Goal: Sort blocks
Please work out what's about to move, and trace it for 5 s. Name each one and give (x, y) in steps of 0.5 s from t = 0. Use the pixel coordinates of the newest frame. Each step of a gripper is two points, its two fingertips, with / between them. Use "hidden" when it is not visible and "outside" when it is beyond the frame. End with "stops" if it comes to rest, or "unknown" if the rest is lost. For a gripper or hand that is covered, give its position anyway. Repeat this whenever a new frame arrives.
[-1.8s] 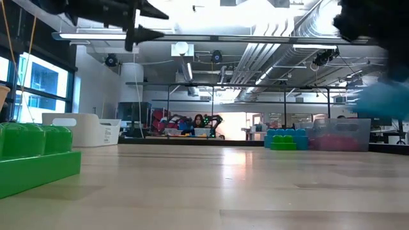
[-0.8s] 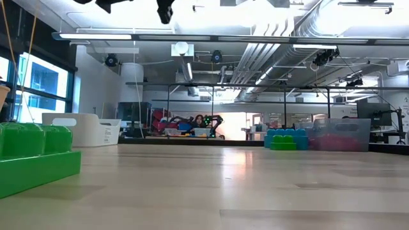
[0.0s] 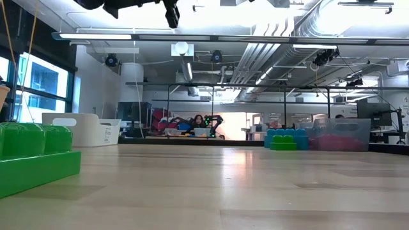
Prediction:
small blue block: hidden (153, 39) (96, 86) (102, 127) stops
robot's left gripper: outside (155, 40)/(156, 37) (97, 84)/(102, 85) (101, 88)/(114, 90) (170, 58)/(176, 45) (185, 58)/(191, 43) stops
robot's right gripper: outside outside (240, 6)/(247, 13) (241, 5)/(247, 14) (334, 52)/(339, 61) outside outside outside outside outside outside

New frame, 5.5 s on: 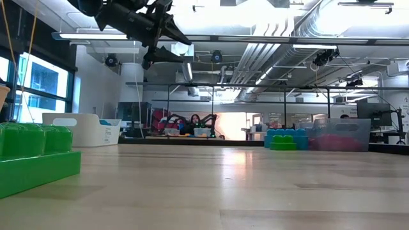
robot's left gripper: (184, 60)/(190, 44) (184, 60)/(190, 44) (192, 36)/(193, 16) (206, 6)/outside outside outside outside outside outside outside (186, 30)/(187, 25)

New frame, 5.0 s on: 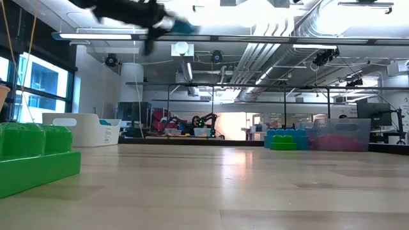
blue block: (183, 27) (125, 84) (99, 122) (106, 127) stops
large blue block: (286, 139) (286, 139) (286, 139) (286, 139) (286, 139) (286, 139) (269, 102) (248, 26) hidden hidden hidden
small green block: (283, 143) (283, 143) (283, 143) (283, 143) (283, 143) (283, 143) (270, 143) stops
robot's left gripper: (186, 30)/(187, 25) (94, 92)/(100, 92) (89, 97)/(101, 100) (163, 64)/(170, 52) (192, 9)/outside outside outside (218, 10)/outside outside outside outside
robot's right gripper: outside outside/(254, 4) outside (274, 49)/(284, 55) (274, 125)/(282, 125) (274, 142)/(282, 142) (261, 105)/(263, 106) (237, 1)/(237, 3) outside outside outside

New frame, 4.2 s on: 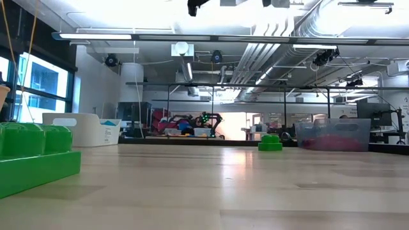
large blue block: hidden hidden hidden (170, 19) (87, 87) (89, 120) (81, 126) stops
robot's left gripper: outside outside outside (175, 36)/(179, 32) (86, 100)/(93, 100) (84, 105)/(100, 105) (105, 79)/(122, 64) (39, 90)/(73, 64) (111, 77)/(77, 50) (129, 24)/(16, 25) (101, 120)/outside
robot's right gripper: outside outside outside outside outside outside outside/(247, 4) outside/(249, 11) outside outside outside

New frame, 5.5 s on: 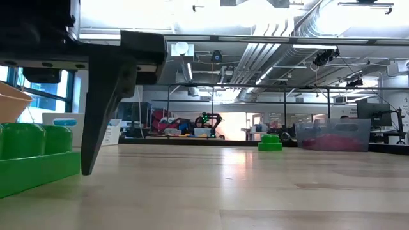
long green block: (27, 158) (37, 163) (36, 160) (98, 161) (172, 174) (180, 176) (190, 145) (206, 93) (219, 51) hidden hidden
orange basket: (6, 119) (14, 119) stops
robot's left gripper: (84, 177)/outside (89, 147)/(13, 158) (78, 146)/(30, 153) (92, 104)/(87, 104) (156, 90)/(153, 90) (177, 92)/(133, 94) (185, 127)/(130, 128) (182, 177)/(128, 187) (198, 60)/(185, 49) (56, 3)/outside outside

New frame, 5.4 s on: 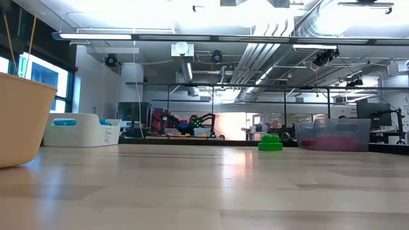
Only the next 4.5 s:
robot's left gripper: outside (167, 23)/(173, 1) (167, 23)/outside outside outside outside outside outside outside outside
robot's right gripper: outside outside outside outside outside (386, 85)/(389, 88) outside outside outside outside

